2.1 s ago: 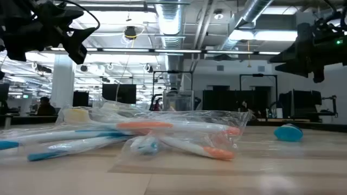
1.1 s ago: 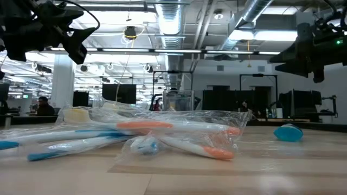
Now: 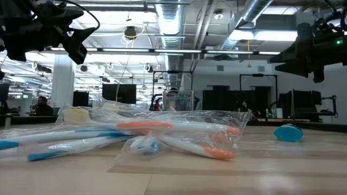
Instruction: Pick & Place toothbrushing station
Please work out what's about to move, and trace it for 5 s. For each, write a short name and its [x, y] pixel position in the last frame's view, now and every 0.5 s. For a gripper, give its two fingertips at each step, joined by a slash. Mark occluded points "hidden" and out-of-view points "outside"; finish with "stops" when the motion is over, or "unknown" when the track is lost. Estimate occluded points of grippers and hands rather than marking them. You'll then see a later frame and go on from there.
robot's left gripper: [95, 30]/[86, 16] [95, 30]/[86, 16] [102, 34]/[96, 21] [105, 39]/[101, 27] [105, 41]/[103, 29] [105, 28]/[101, 15] outside [140, 20]/[140, 14] [111, 53]/[112, 49] [110, 52]/[110, 48] [111, 48]/[111, 44]
robot's right gripper: [270, 61]/[274, 68] [270, 61]/[274, 68] [270, 61]/[274, 68] [272, 52]/[277, 61] [270, 45]/[273, 57] [271, 24]/[268, 38] outside [271, 18]/[278, 26] [308, 60]/[327, 64] [243, 80]/[264, 85] [236, 84]/[257, 86]

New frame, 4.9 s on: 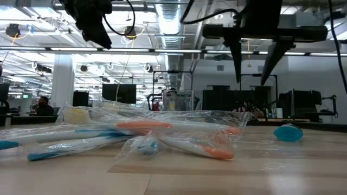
robot's left gripper: [111, 48]/[111, 44] [112, 47]/[112, 42] [113, 46]/[113, 41] [118, 51]/[117, 46] [123, 53]/[122, 48] [123, 60]/[123, 56] [121, 63]/[121, 59] [121, 63]/[121, 59] [120, 64]/[121, 60] [118, 65]/[119, 61] [117, 66]/[118, 62]
robot's right gripper: [238, 83]/[259, 85] [223, 75]/[241, 79] [232, 85]/[253, 88] [251, 89]/[273, 89] [288, 101]/[316, 97] [277, 121]/[303, 119] [276, 120]/[300, 117] [274, 131]/[299, 130] [277, 131]/[299, 130] [276, 131]/[297, 129] [275, 131]/[291, 130]

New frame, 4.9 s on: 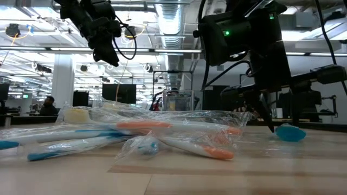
small blue mouthwash bottle: [290, 133] [287, 132] [281, 131] [281, 131] [282, 132] [277, 131] [266, 123] [244, 85] [209, 36] [185, 17] [163, 24]
robot's left gripper: [117, 66]/[118, 62] [117, 66]/[117, 62] [117, 66]/[118, 62] [117, 66]/[118, 62] [118, 71]/[118, 67] [118, 71]/[119, 67] [119, 71]/[119, 67] [138, 54]/[140, 49] [150, 19]/[150, 13] [150, 10]/[150, 4] [148, 25]/[147, 19]
robot's right gripper: [274, 131]/[293, 129] [277, 130]/[287, 129] [273, 124]/[280, 124] [268, 110]/[272, 109] [260, 113]/[280, 113] [265, 136]/[285, 137] [269, 134]/[278, 135] [238, 82]/[245, 84] [198, 30]/[202, 33] [176, 7]/[178, 12] [157, 16]/[159, 21]

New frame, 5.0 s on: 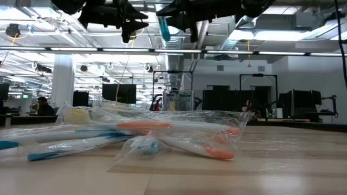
small blue mouthwash bottle: [163, 24] [168, 40] [176, 54] [183, 63] [186, 64] [178, 72] [177, 85] [181, 94] [183, 96] [191, 96] [196, 97]
clear plastic toothbrush holder: [178, 109] [178, 109] [178, 109] [178, 109] [178, 109] [178, 109] [178, 109] [179, 109] [180, 109] [184, 110] [187, 110]
robot's left gripper: [148, 25]/[147, 19] [143, 47]/[143, 41] [137, 64]/[137, 59] [141, 57]/[141, 52] [148, 46]/[147, 42] [143, 53]/[142, 48] [137, 62]/[136, 58] [137, 61]/[136, 58] [137, 61]/[136, 58] [137, 62]/[136, 58] [133, 68]/[132, 65]
robot's right gripper: [157, 16]/[159, 21] [160, 27]/[162, 32] [170, 44]/[172, 49] [176, 53]/[178, 57] [179, 51]/[181, 54] [172, 58]/[174, 62] [169, 71]/[171, 74] [174, 79]/[177, 82] [174, 83]/[177, 85] [178, 83]/[180, 86] [189, 80]/[191, 83]

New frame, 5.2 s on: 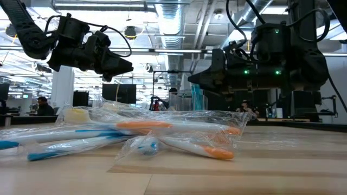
small blue mouthwash bottle: [197, 97] [194, 106] stops
robot's left gripper: [133, 68]/[132, 65] [133, 68]/[132, 65] [134, 67]/[132, 63] [148, 27]/[147, 22] outside outside [136, 59]/[136, 51] [134, 60]/[135, 53] [123, 79]/[124, 73] stops
robot's right gripper: [189, 80]/[192, 83] [189, 80]/[192, 84] [190, 80]/[191, 82] [186, 37]/[186, 37] outside outside outside [210, 55]/[221, 61] [193, 77]/[204, 83] [198, 102]/[209, 107] [194, 118]/[204, 122]

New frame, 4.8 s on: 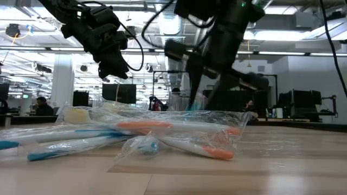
small blue mouthwash bottle: [193, 107] [192, 107] [191, 108] [190, 108] [188, 108] [187, 109] stops
wrapped orange toothbrush: [153, 123] [153, 123] [153, 123] [153, 123] [147, 123] [143, 123] [133, 122] stops
wrapped orange toothbrush: [171, 139] [171, 139] [171, 139] [171, 139] [166, 139] [162, 138] [151, 136] stops
wrapped blue toothbrush: [73, 135] [73, 135] [73, 135] [73, 135] [69, 135] [67, 135] [62, 135] stops
wrapped blue toothbrush: [144, 145] [145, 145] [145, 145] [146, 145] [144, 145] [131, 142] [123, 141] stops
robot's left gripper: [127, 77]/[128, 71] [123, 82]/[124, 76] [123, 82]/[124, 76] [123, 82]/[124, 76] [123, 82]/[124, 75] [123, 82]/[124, 75] [123, 82]/[124, 76] [125, 72]/[122, 65] [125, 59]/[121, 49] [122, 64]/[118, 52] [124, 73]/[120, 62]
robot's right gripper: [192, 112]/[203, 116] [193, 120]/[204, 124] [194, 126]/[204, 130] [192, 126]/[202, 130] [185, 124]/[195, 129] [187, 124]/[192, 126] [187, 124]/[197, 129] [181, 104]/[201, 114] [193, 87]/[216, 99] [195, 91]/[219, 102] [185, 97]/[206, 108]

